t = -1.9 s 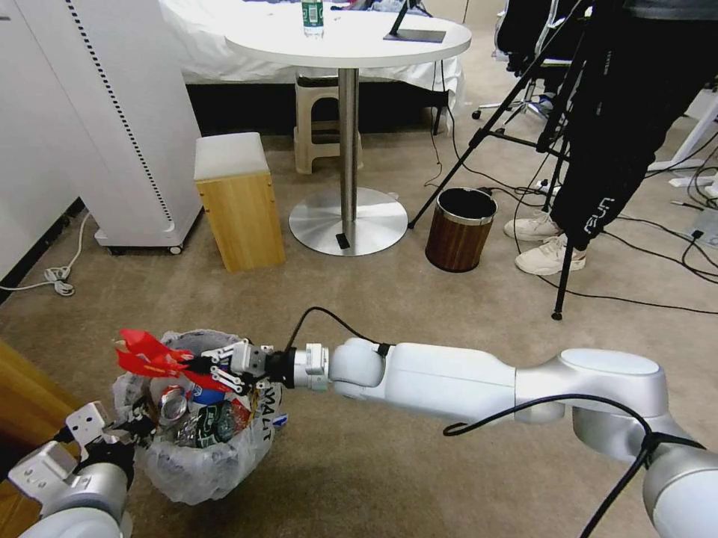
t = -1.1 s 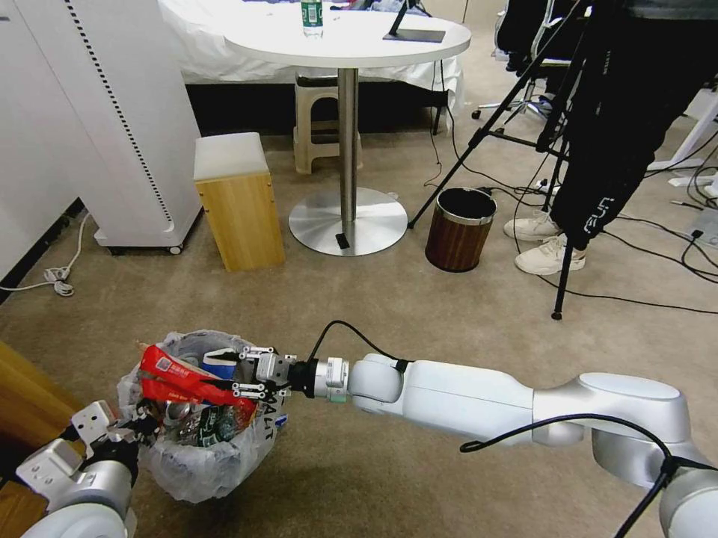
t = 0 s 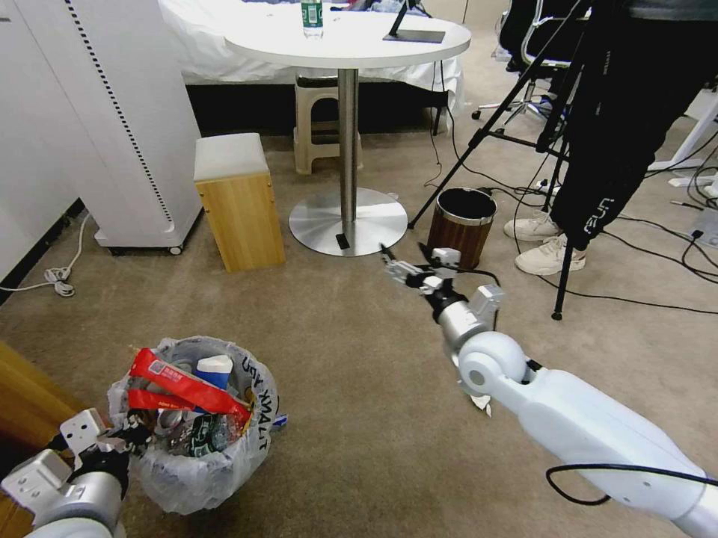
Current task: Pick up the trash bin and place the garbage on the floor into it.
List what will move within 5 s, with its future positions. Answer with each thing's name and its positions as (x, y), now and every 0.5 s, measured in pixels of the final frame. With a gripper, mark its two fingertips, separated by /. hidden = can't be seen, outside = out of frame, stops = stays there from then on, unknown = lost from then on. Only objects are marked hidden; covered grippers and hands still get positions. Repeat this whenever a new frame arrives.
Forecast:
trash bin lined with a white plastic bag: (194, 424) (195, 427) (196, 421) (200, 422) (201, 423) (202, 423) (203, 422) (204, 420) (179, 419) (133, 423) (136, 439)
red snack wrapper: (181, 388) (183, 391) (184, 384) (188, 384) (190, 385) (190, 385) (191, 384) (192, 383) (166, 382) (118, 384) (118, 398)
robot's left gripper: (139, 409)/(139, 409) (140, 411)/(140, 411) (142, 405)/(143, 405) (146, 405)/(147, 405) (147, 407)/(148, 407) (148, 406)/(148, 406) (148, 405)/(149, 404) (150, 404)/(150, 404) (128, 404)/(128, 404) (80, 410)/(80, 410) (73, 425)/(74, 425)
robot's right gripper: (425, 247)/(387, 246) (489, 269)/(450, 258) (523, 324)/(485, 307) (516, 336)/(475, 341) (529, 397)/(488, 402) (535, 424)/(493, 424) (537, 426)/(497, 424) (525, 410)/(488, 411) (523, 402)/(487, 403) (525, 394)/(490, 395) (528, 390)/(493, 391)

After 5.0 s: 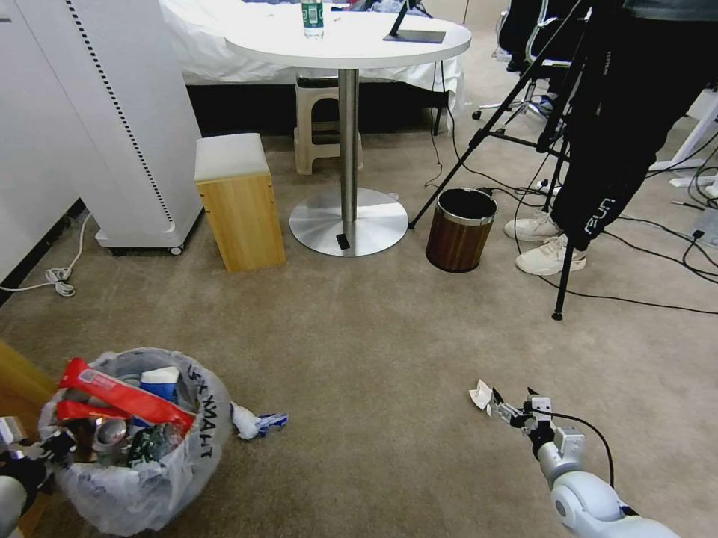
trash bin lined with a white plastic bag: (136, 439) (123, 438) (144, 435) (169, 427) (158, 434) (147, 440) (144, 442) (147, 441) (149, 440) (125, 448) (125, 451)
red snack wrapper: (118, 398) (108, 393) (129, 391) (155, 385) (143, 392) (131, 398) (129, 401) (133, 401) (137, 400) (112, 409) (111, 411)
robot's left gripper: (73, 425)/(74, 425) (53, 421)/(53, 421) (90, 410)/(90, 409) (114, 397)/(114, 397) (86, 421)/(86, 421) (81, 423)/(82, 423) (90, 415)/(90, 415) (94, 415)/(94, 415) (92, 418)/(92, 417) (65, 431)/(66, 431) (65, 435)/(65, 434)
robot's right gripper: (528, 390)/(493, 391) (540, 393)/(505, 392) (548, 392)/(513, 391) (549, 391)/(516, 390) (547, 394)/(513, 393) (552, 394)/(517, 393) (547, 410)/(513, 404) (554, 411)/(520, 405) (541, 408)/(507, 404) (537, 399)/(504, 396) (536, 396)/(503, 392)

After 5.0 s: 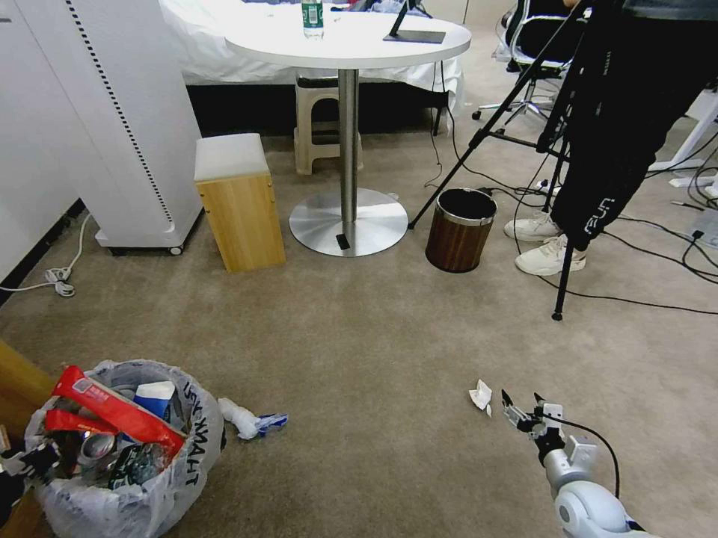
trash bin lined with a white plastic bag: (125, 451) (127, 449) (131, 449) stops
red snack wrapper: (111, 411) (114, 409) (117, 411) (124, 410) (126, 409) (127, 406) (127, 406) (125, 406) stops
robot's left gripper: (65, 435)/(65, 434) (68, 433)/(69, 433) (71, 433)/(71, 433) (79, 433)/(79, 433) (80, 431)/(80, 431) (81, 427)/(82, 427) (82, 427)/(82, 427) (79, 427)/(80, 427) stops
robot's right gripper: (536, 396)/(503, 392) (517, 413)/(484, 411) (501, 421)/(469, 422) (510, 429)/(477, 428) (510, 427)/(478, 424) (500, 426)/(471, 423) (513, 414)/(486, 411) (499, 404)/(470, 402) (486, 406)/(462, 405) (477, 407)/(473, 407) (479, 405)/(479, 405)

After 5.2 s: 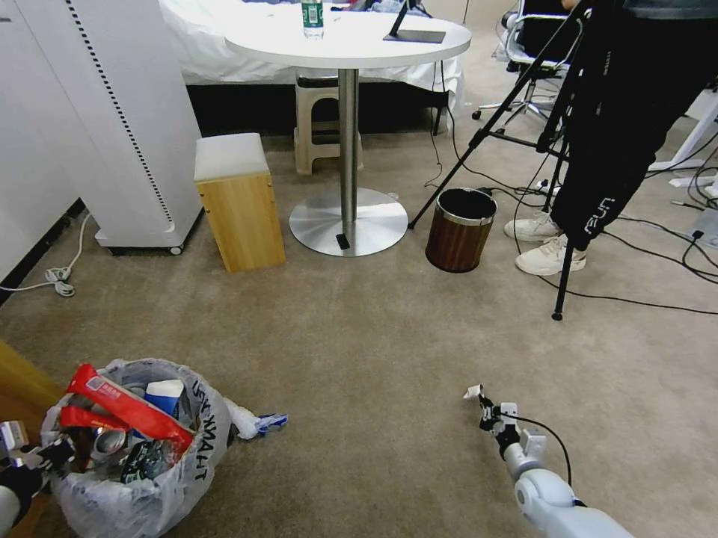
trash bin lined with a white plastic bag: (136, 448) (144, 446) (153, 443) (162, 440) stops
red snack wrapper: (123, 409) (131, 406) (139, 402) (147, 399) (147, 398) (148, 396) (148, 396) (149, 397) (150, 397) (152, 396) (146, 397)
crumpled white paper wrapper: (473, 393) (408, 359) (343, 324) (278, 289) (213, 329) (181, 357) (197, 365) (209, 365) (211, 382) stops
robot's left gripper: (78, 431)/(79, 430) (84, 427)/(84, 427) (95, 425)/(95, 425) (105, 420)/(105, 420) (105, 418)/(106, 418) (105, 416)/(106, 416) (104, 418)/(104, 417) (106, 418)/(107, 417) (107, 417)/(108, 417) (109, 417)/(109, 417) (101, 420)/(102, 419)
robot's right gripper: (480, 397)/(480, 397) (452, 354)/(451, 354) (384, 298)/(384, 298) (286, 295)/(286, 295) (219, 332)/(219, 333) (189, 357)/(189, 357) (198, 372)/(198, 372) (222, 359)/(207, 378) (227, 341)/(191, 383) (300, 257)/(261, 279) (417, 241)/(377, 247)

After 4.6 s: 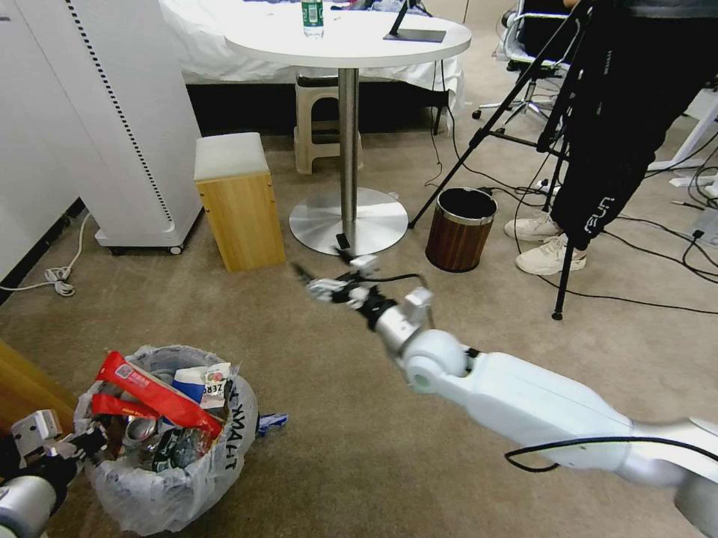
trash bin lined with a white plastic bag: (166, 437) (159, 439) (151, 441) (133, 447) (121, 451) (124, 453) (132, 454) (153, 455) (193, 462) (195, 466) (189, 464)
red snack wrapper: (153, 396) (145, 397) (137, 399) (118, 408) (105, 414) (109, 415) (117, 415) (139, 418) (179, 428) (184, 433) (177, 431)
crumpled white paper wrapper: (215, 386) (209, 386) (202, 387) (185, 393) (172, 397) (176, 400) (185, 402) (205, 408) (243, 424) (248, 429) (240, 426)
robot's left gripper: (110, 416)/(111, 416) (100, 420)/(101, 420) (96, 420)/(97, 420) (73, 432)/(74, 431) (57, 442)/(58, 441) (58, 441)/(58, 441) (60, 441)/(60, 441) (90, 440)/(90, 439) (126, 441)/(126, 441) (142, 443)/(143, 443) (135, 444)/(136, 443)
robot's right gripper: (336, 248)/(297, 264) (433, 244)/(393, 248) (479, 259)/(437, 261) (481, 262)/(439, 263) (478, 269)/(436, 270) (480, 268)/(438, 268) (483, 269)/(440, 269) (488, 273)/(446, 272) (491, 275)/(449, 274) (490, 279)/(448, 279) (487, 282)/(446, 283)

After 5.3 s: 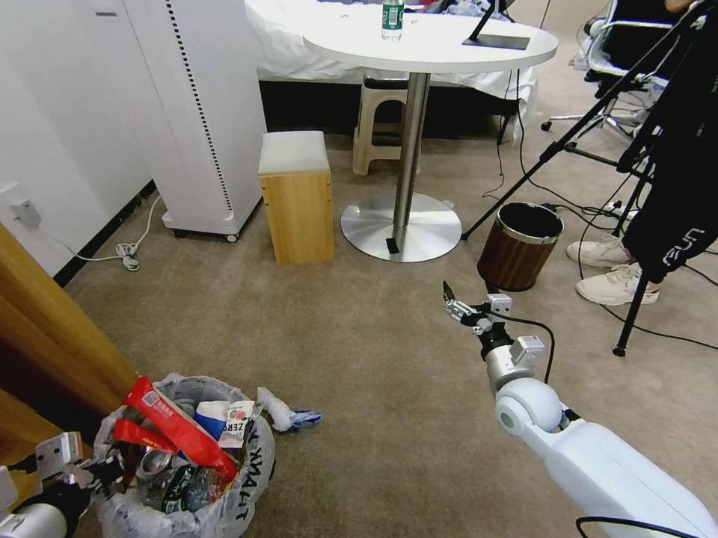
robot's right gripper: (486, 283)/(445, 284) (484, 282)/(443, 283) (483, 282)/(441, 283) (482, 283)/(441, 284) (481, 284)/(440, 285) (481, 284)/(440, 286) (483, 284)/(441, 286) (469, 296)/(429, 299) (392, 340)/(362, 352) (372, 397)/(341, 407) (371, 415)/(342, 423)

